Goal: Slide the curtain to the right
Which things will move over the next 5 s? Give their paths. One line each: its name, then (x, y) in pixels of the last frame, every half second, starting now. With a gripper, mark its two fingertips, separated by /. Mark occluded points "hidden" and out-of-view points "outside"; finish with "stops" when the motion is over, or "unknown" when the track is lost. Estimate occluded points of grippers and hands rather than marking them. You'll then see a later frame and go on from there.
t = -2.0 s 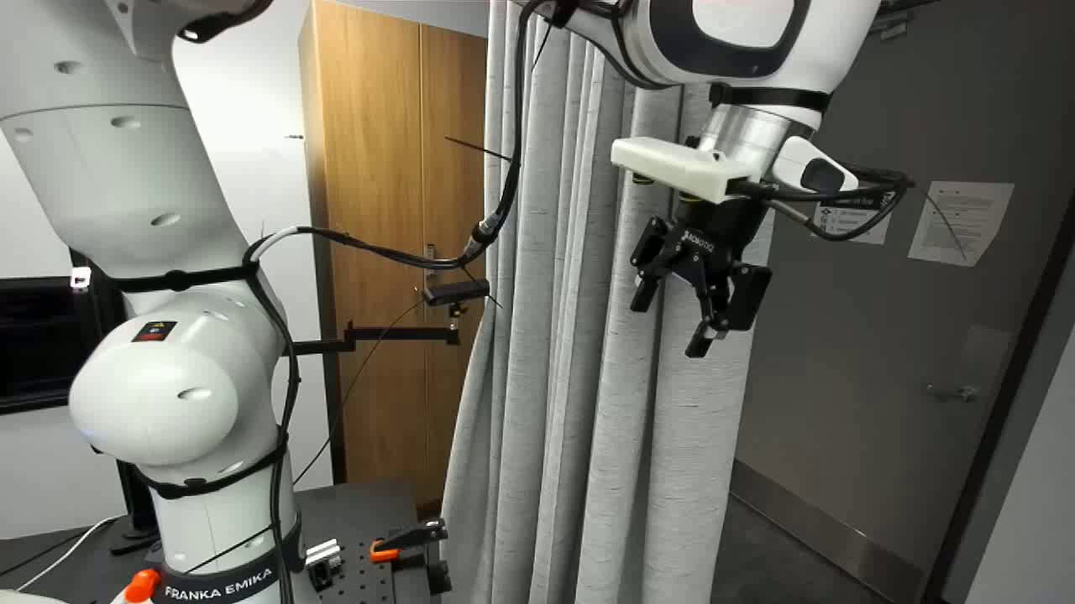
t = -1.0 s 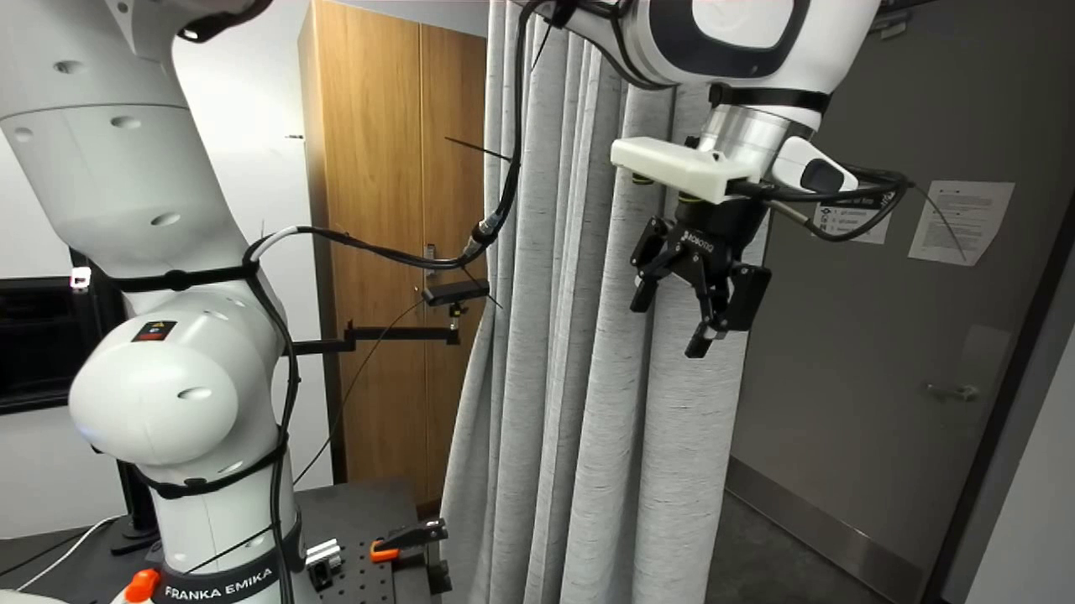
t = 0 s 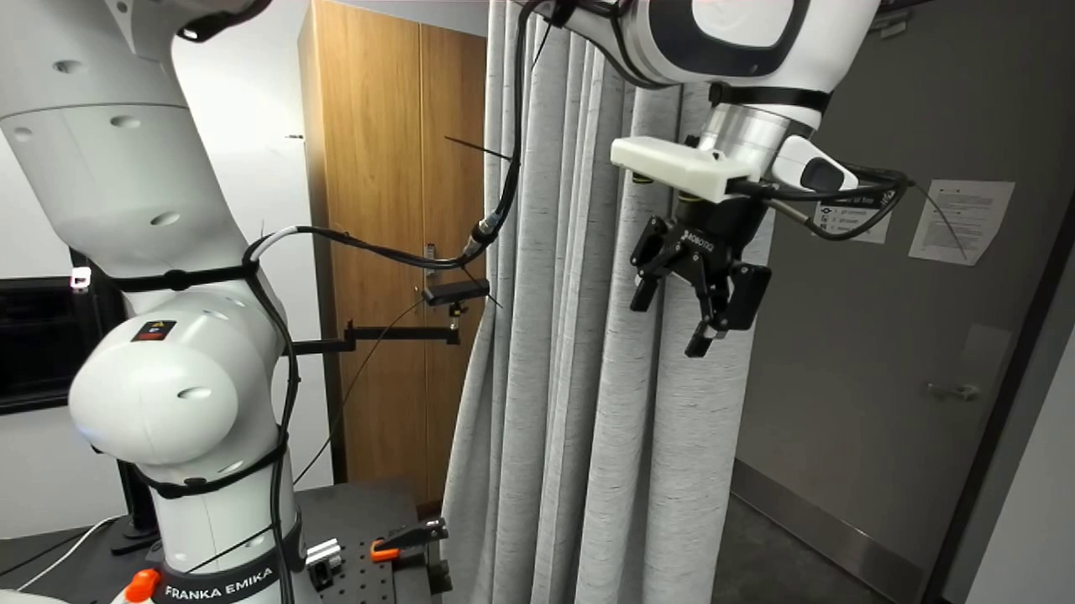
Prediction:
gripper: (692, 354)/(640, 313) (696, 354)/(643, 314) (763, 350)/(697, 319) (797, 352)/(720, 322) (797, 369)/(723, 338) (789, 374)/(718, 343) (757, 372)/(697, 345) (701, 372)/(662, 355) (735, 349)/(694, 348) (715, 339)/(678, 352) (710, 341)/(673, 358)

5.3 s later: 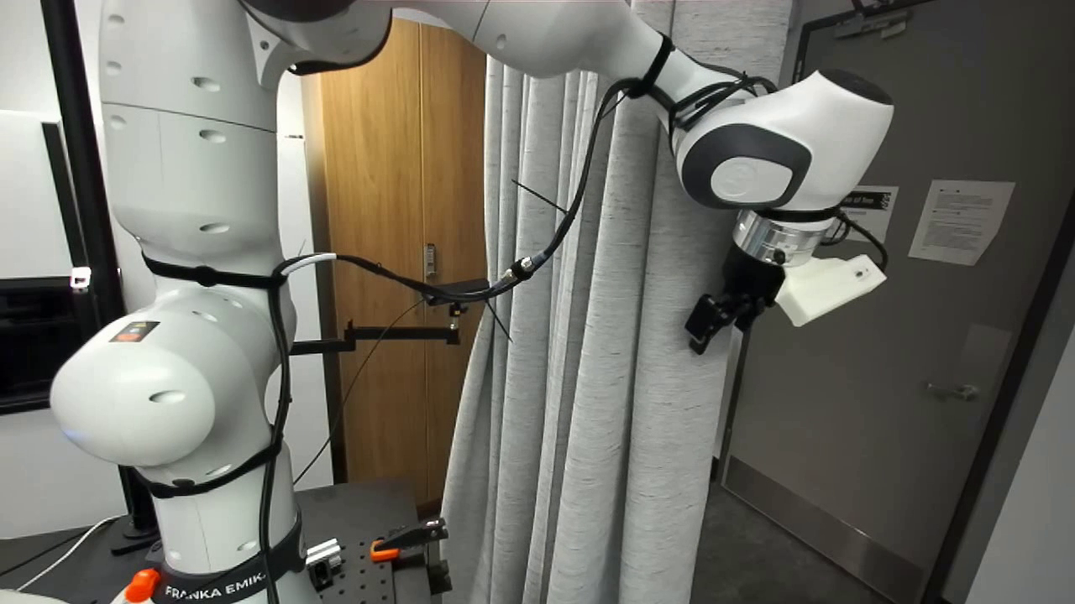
grey curtain: (603, 295) (609, 295) (602, 295) (594, 295) (606, 297) (645, 306) (699, 316) (729, 315) (750, 311) (770, 306) (774, 305)
gripper: (738, 330)/(697, 350) (771, 317)/(728, 338) (712, 345)/(676, 355) (690, 363)/(672, 367) (718, 357)/(717, 357) (802, 333)/(801, 334) (933, 310)/(931, 310) outside outside outside outside

